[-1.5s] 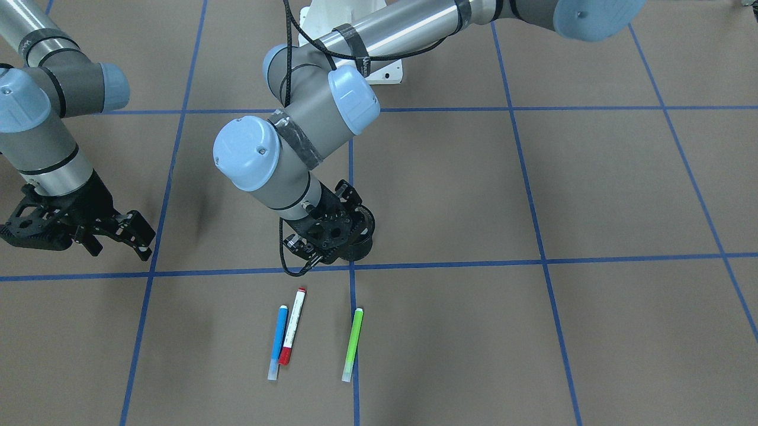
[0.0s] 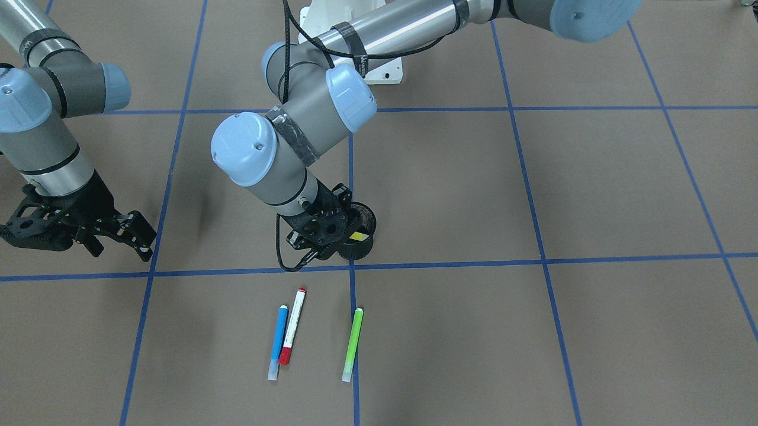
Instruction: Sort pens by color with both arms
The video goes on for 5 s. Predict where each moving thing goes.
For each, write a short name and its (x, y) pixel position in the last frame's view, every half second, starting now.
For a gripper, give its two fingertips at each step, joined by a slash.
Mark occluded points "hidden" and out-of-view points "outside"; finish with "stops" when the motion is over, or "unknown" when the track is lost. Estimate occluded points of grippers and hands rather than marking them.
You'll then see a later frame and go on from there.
yellow highlighter pen: (356, 238) (349, 235) (353, 244) (377, 274) (399, 305) (406, 336) (410, 360) (406, 356) (402, 352) stops
robot's left gripper: (343, 229)/(335, 237) (337, 224)/(330, 231) (331, 203)/(323, 210) (344, 202)/(336, 209) (404, 282)/(395, 287) (429, 339)/(422, 342) (414, 330)/(406, 332) (405, 317)/(386, 320) (430, 281)/(383, 286) (544, 214)/(491, 211) (669, 191)/(614, 181)
robot's right gripper: (148, 258)/(102, 254) (149, 258)/(103, 254) (150, 261)/(104, 256) (159, 262)/(113, 259) (164, 257)/(118, 254) (163, 255)/(118, 251) (163, 256)/(118, 252) (163, 257)/(117, 253) (164, 258)/(118, 254) (123, 265)/(74, 264) (4, 263)/outside

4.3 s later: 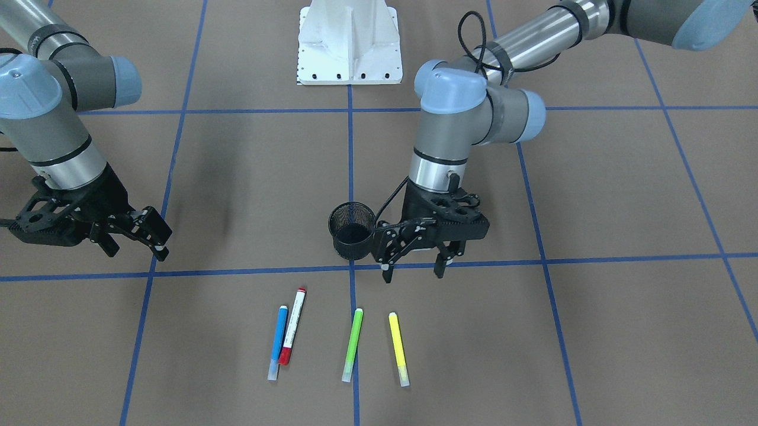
robot's left gripper: (491, 240)/(440, 241) (616, 199)/(561, 191) (704, 178)/(652, 168) (726, 167)/(679, 159) (731, 165)/(684, 154) (737, 162)/(690, 152) (754, 157)/(706, 149) outside/(713, 155) outside/(714, 155) outside/(718, 154) outside/(725, 158)
robot's right gripper: (152, 261)/(105, 258) (61, 267)/(6, 269) outside outside outside outside outside outside outside outside outside

